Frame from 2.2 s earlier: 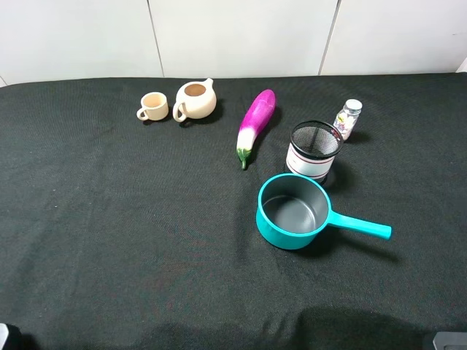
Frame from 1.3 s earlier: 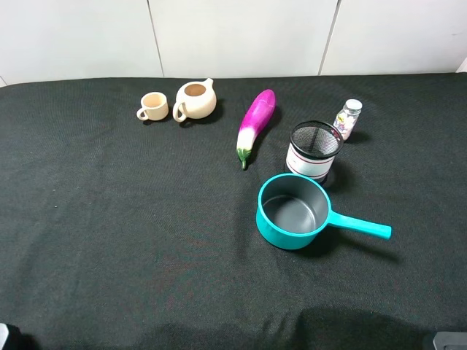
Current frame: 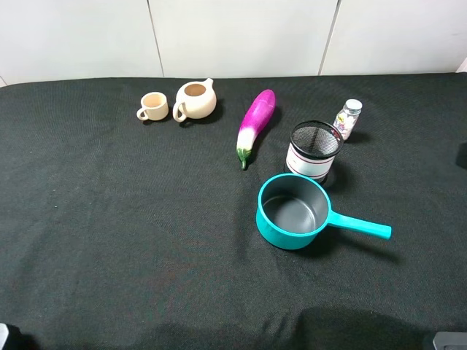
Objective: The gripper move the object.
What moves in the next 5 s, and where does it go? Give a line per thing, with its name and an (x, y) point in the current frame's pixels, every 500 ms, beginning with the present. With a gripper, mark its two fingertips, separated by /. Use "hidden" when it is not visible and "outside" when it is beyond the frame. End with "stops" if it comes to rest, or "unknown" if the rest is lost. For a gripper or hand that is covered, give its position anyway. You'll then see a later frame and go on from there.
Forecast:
black robot gripper: (460, 167)/(456, 162) (440, 135)/(444, 120) (424, 96)/(439, 71) (423, 32)/(455, 3) outside outside outside (295, 50)/(351, 58) (327, 60)/(383, 66) (331, 87)/(384, 92) (326, 105)/(376, 109)

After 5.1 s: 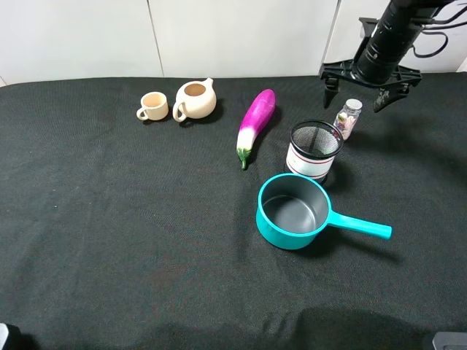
small candy bottle with silver cap: (347, 120) (347, 120) (347, 120) (347, 120) (347, 120) (346, 120) (346, 117) (353, 97) (364, 70) (342, 64) (320, 57)
black robot gripper: (325, 108)/(375, 112) (322, 123)/(370, 126) (320, 126)/(367, 129) (320, 130)/(366, 133) (321, 131)/(363, 135) (326, 130)/(357, 134) (329, 127)/(353, 131) (336, 109)/(360, 110) (346, 80)/(372, 80) (324, 75)/(351, 73) (301, 70)/(329, 66)

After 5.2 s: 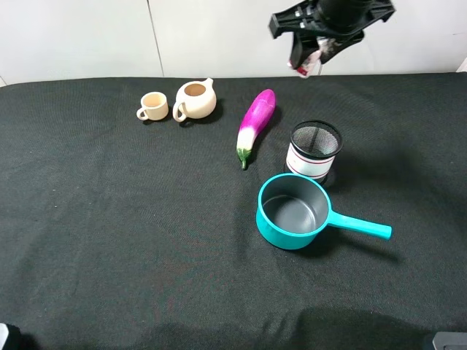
small candy bottle with silver cap: (313, 55) (253, 73) (233, 96) (229, 108) (225, 120) (221, 132) (221, 136) (221, 139) (221, 139) (217, 138) (215, 138)
black robot gripper: (294, 69)/(322, 63) (233, 87)/(264, 76) (218, 112)/(244, 100) (216, 124)/(240, 113) (213, 137)/(236, 125) (210, 150)/(232, 138) (211, 154)/(232, 143) (212, 157)/(233, 146) (211, 158)/(233, 145) (205, 159)/(236, 140) (201, 159)/(239, 135)

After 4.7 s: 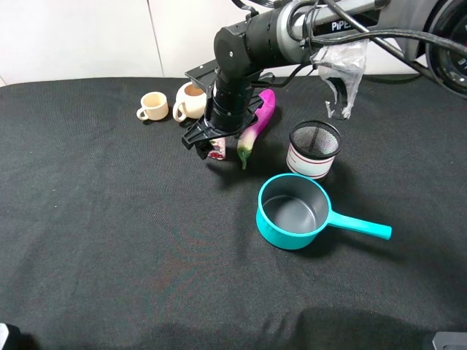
black robot gripper: (202, 159)/(238, 138) (200, 160)/(240, 133) (195, 135)/(239, 107) (197, 88)/(244, 60) (201, 61)/(250, 36) outside outside outside outside outside outside

